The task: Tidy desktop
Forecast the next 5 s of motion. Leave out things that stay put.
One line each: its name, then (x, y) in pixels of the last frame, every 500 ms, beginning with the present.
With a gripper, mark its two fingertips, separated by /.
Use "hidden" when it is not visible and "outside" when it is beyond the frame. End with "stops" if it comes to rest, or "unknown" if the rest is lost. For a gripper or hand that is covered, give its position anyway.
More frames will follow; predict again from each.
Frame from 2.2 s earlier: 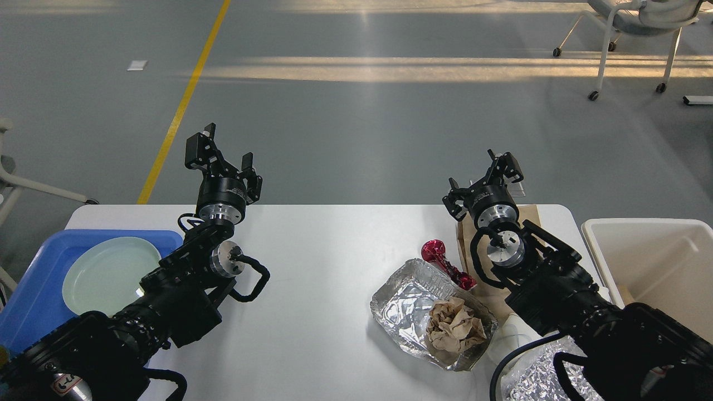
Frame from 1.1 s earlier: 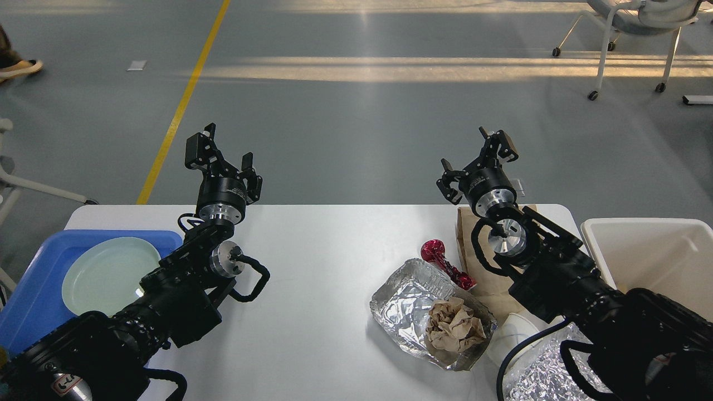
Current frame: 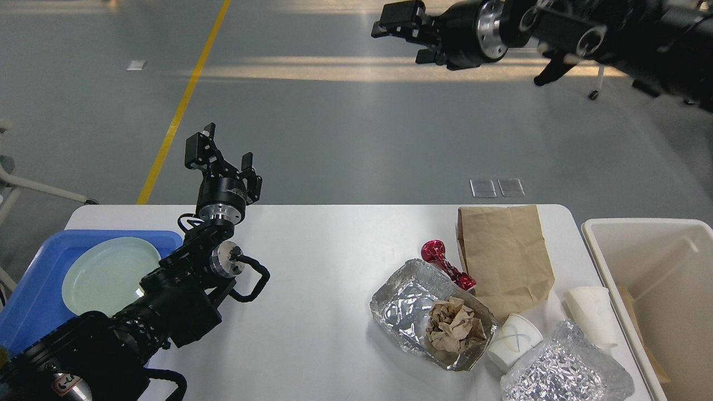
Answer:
brown paper bag: (505, 258) (505, 258) (505, 258) (505, 258) (505, 258) (505, 258) (501, 257) (493, 254) (470, 188) (436, 103) (397, 8)
crushed red can: (448, 264) (448, 264) (448, 264) (448, 264) (448, 264) (448, 264) (447, 264) (444, 263) (458, 260) (478, 254) (494, 246)
robot's right gripper: (371, 40)/(410, 63) (415, 42)/(473, 61) (417, 54)/(481, 72) (471, 186)/(519, 190) (507, 231)/(550, 231) (519, 242)/(558, 240) (524, 260)/(524, 260) (519, 254)/(519, 254) (513, 188)/(513, 188) (471, 109)/(471, 109) outside

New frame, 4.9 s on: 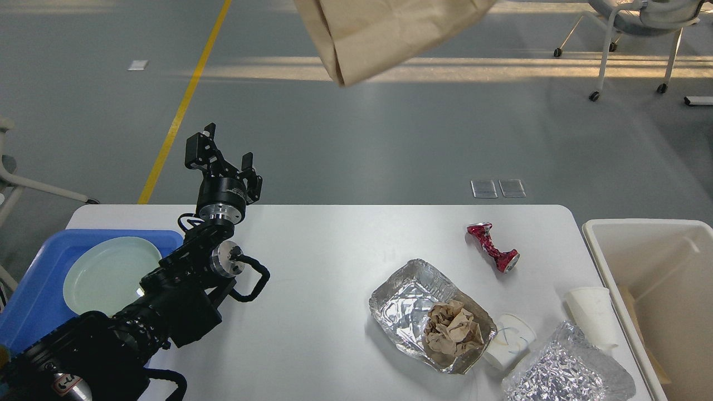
brown paper bag: (390, 6) (453, 38) (584, 127) (660, 182) (674, 256) (632, 309) (633, 315) stops
robot's right gripper: outside outside (611, 116)/(611, 116) (686, 177)/(686, 177) (685, 241)/outside (654, 207)/(711, 200) (533, 128)/(587, 127) (444, 21)/(504, 34) (475, 131)/(526, 134) (525, 231)/(572, 224) (561, 279)/(605, 267)

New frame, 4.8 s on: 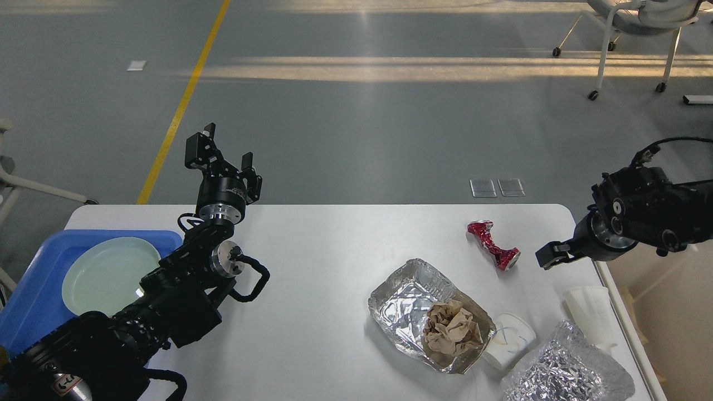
plain white paper cup: (592, 316) (592, 316) (592, 316) (594, 317) (587, 295) (569, 197) (563, 88) (575, 114) (626, 197) (637, 272) hidden
robot's right gripper: (547, 265)/(592, 256) (564, 301)/(607, 287) (578, 323)/(621, 309) (588, 321)/(610, 315) (581, 310)/(598, 306) (560, 191)/(578, 187) (546, 77)/(566, 77) (556, 111)/(575, 111) (628, 223)/(648, 220) (652, 248)/(704, 236) (641, 241)/(694, 233)

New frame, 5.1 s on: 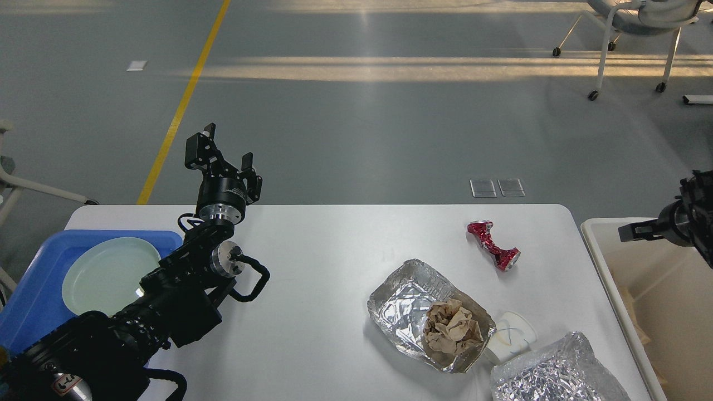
foil tray: (432, 315) (432, 315) (432, 315) (432, 315) (432, 315) (432, 315) (432, 315) (435, 310) (444, 290) stops
crumpled brown paper: (452, 327) (452, 327) (452, 327) (452, 327) (452, 327) (452, 327) (452, 327) (454, 324) (462, 308) (451, 304) (448, 305)
patterned white paper cup: (511, 338) (511, 338) (511, 338) (511, 338) (511, 338) (511, 338) (511, 338) (510, 344) (505, 355) stops
robot's right gripper: (633, 236)/(686, 229) (561, 189)/(613, 191) (476, 89)/(527, 103) (483, 136)/(531, 147) (516, 260)/(563, 269) (510, 300)/(553, 312) (494, 314)/(534, 329) (496, 327)/(525, 338) (501, 331)/(508, 333) (495, 321)/(510, 326) (492, 317)/(523, 330)

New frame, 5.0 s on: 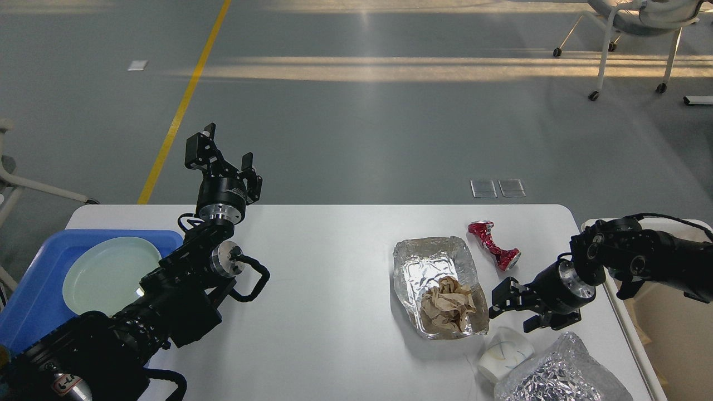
patterned white paper cup: (505, 355) (506, 356) (505, 363) (517, 366) (508, 291) (526, 61) hidden (608, 94) (645, 247) (634, 292) hidden
crinkled foil sheet: (563, 381) (563, 382) (565, 384) (588, 391) stops
robot's right gripper: (491, 317)/(523, 329) (495, 330)/(525, 340) (505, 347)/(510, 349) (505, 343)/(506, 343) (494, 299)/(495, 299) (514, 40)/(515, 41) outside (595, 62)/(596, 63) (642, 212)/(644, 213) (638, 216)/(691, 224) (606, 201)/(653, 214)

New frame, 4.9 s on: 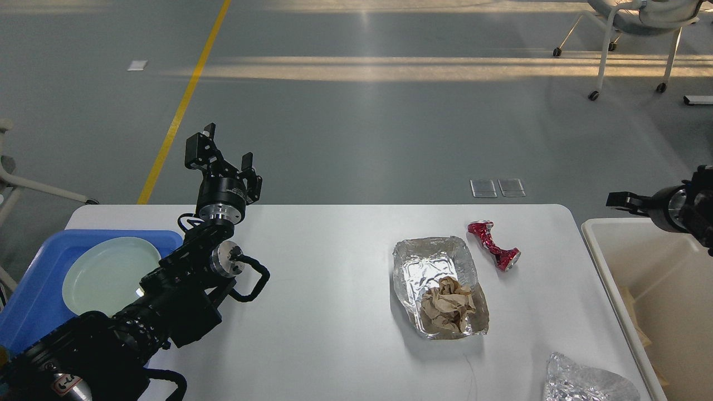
crinkled foil sheet: (590, 392) (590, 392) (590, 392) (590, 392) (590, 392) (590, 392) (590, 392) (588, 393) (584, 394) (573, 350) (551, 248)
robot's right gripper: (621, 207)/(670, 218) (549, 170)/(594, 186) outside outside (552, 196)/(600, 217) (542, 283)/(588, 308) (530, 354)/(578, 378) (522, 365)/(559, 383) (536, 377)/(536, 377) (536, 373)/(536, 373) (526, 276)/(526, 276)

